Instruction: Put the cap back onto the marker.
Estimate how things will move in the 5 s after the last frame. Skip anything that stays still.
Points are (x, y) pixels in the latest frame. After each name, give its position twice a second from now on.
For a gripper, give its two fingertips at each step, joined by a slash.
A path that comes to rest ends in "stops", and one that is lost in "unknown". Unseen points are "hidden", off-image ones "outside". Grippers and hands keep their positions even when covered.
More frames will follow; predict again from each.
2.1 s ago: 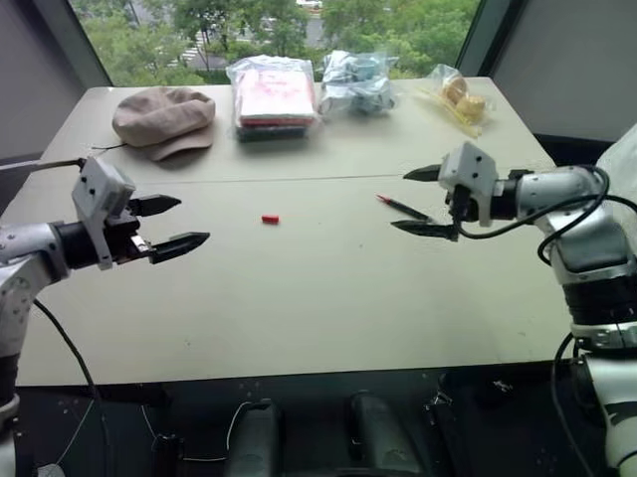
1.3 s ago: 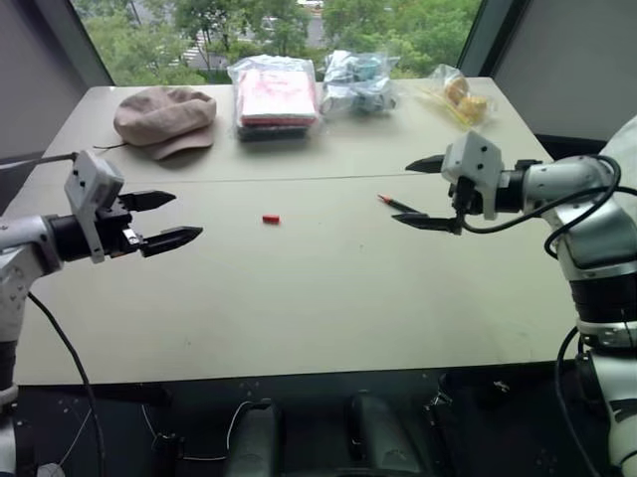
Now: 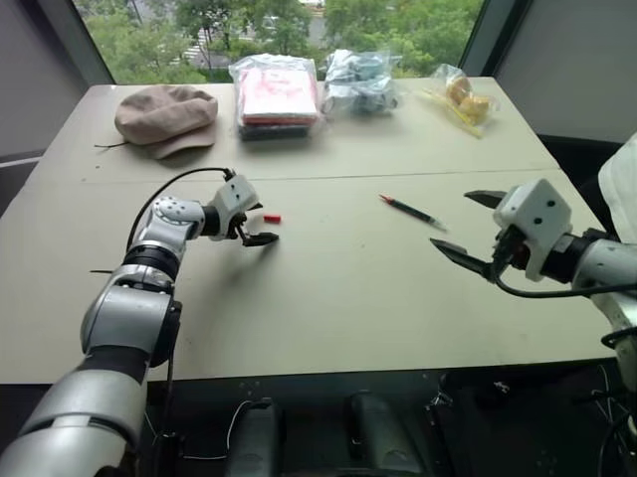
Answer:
red marker cap: (272, 219) (273, 219) (277, 221) (278, 221) (280, 221) (281, 221) (272, 224) (252, 241) (245, 238) stops
black marker with red tip: (412, 213) (412, 213) (412, 213) (412, 213) (412, 213) (412, 213) (412, 213) (412, 213) (409, 212) (406, 212) (399, 215)
left gripper: (264, 206)/(280, 236) (266, 209)/(281, 234) (270, 220)/(275, 228) (273, 218)/(278, 226) (278, 217)/(283, 225) (281, 218)/(285, 224) (273, 221)/(276, 227) (254, 236)/(257, 244) (247, 234)/(251, 242) stops
right gripper: (464, 195)/(429, 238) (474, 192)/(436, 236) (477, 191)/(438, 235) (476, 190)/(437, 235) (475, 191)/(436, 235) (470, 192)/(431, 236) (448, 197)/(414, 236) (421, 185)/(396, 214) (415, 194)/(391, 218) (416, 206)/(392, 226) (398, 211)/(390, 217)

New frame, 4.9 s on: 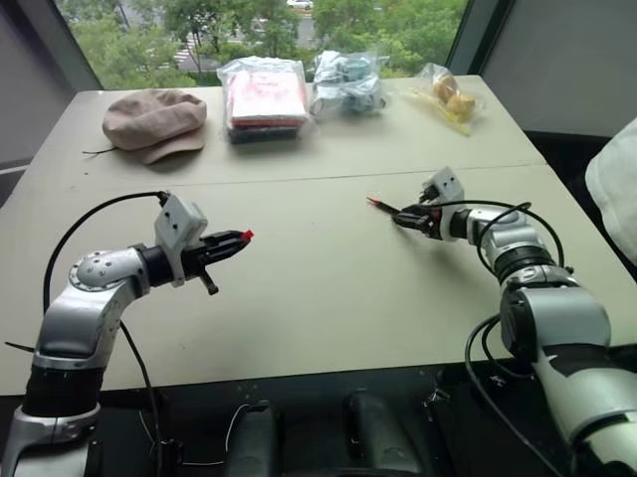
red marker cap: (243, 237) (249, 238) (264, 229) (278, 222) (283, 224) (286, 224) (288, 226) (291, 223) (288, 229) (286, 236) (288, 238)
black marker with red tip: (400, 215) (393, 219) (377, 216) (360, 219) (349, 221) (344, 221) (342, 222) (341, 223) (338, 227) (334, 233) (332, 235)
left gripper: (245, 234)/(250, 241) (252, 234)/(256, 242) (266, 224)/(270, 233) (281, 217)/(283, 226) (286, 220)/(288, 229) (289, 220)/(291, 229) (291, 222)/(294, 231) (294, 219)/(296, 228) (292, 225)/(293, 234) (290, 233)/(291, 241) (292, 234)/(293, 243)
right gripper: (399, 211)/(391, 217) (393, 213)/(387, 219) (374, 213)/(371, 220) (355, 215)/(354, 223) (345, 217)/(344, 225) (340, 217)/(339, 225) (339, 218)/(338, 226) (338, 218)/(337, 227) (335, 222)/(335, 231) (331, 229)/(331, 236) (329, 231)/(329, 239)

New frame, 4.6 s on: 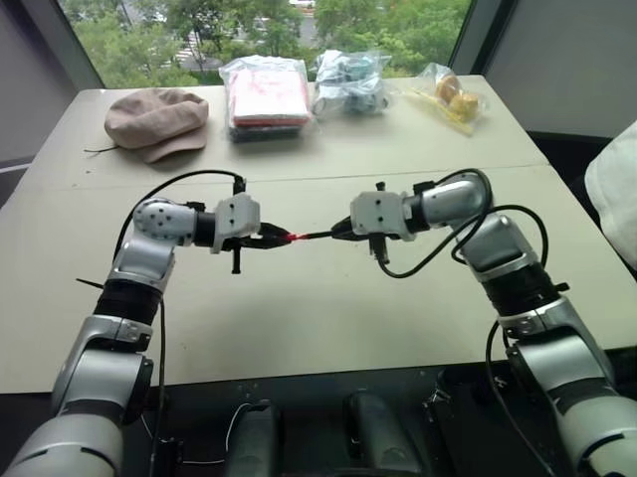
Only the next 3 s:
red marker cap: (286, 236) (289, 238) (291, 239) (288, 237) (288, 228) (365, 207) (432, 186)
black marker with red tip: (333, 234) (332, 236) (330, 237) (327, 235) (328, 227) (399, 216) (458, 207)
left gripper: (290, 233)/(291, 241) (293, 234)/(294, 243) (295, 235)/(296, 244) (295, 233)/(296, 244) (291, 221)/(296, 248) (284, 209)/(300, 250) (298, 207)/(317, 244)
right gripper: (331, 230)/(331, 237) (329, 232)/(329, 240) (326, 233)/(326, 241) (323, 231)/(323, 239) (324, 223)/(323, 231) (396, 211)/(393, 219) (459, 203)/(452, 209)

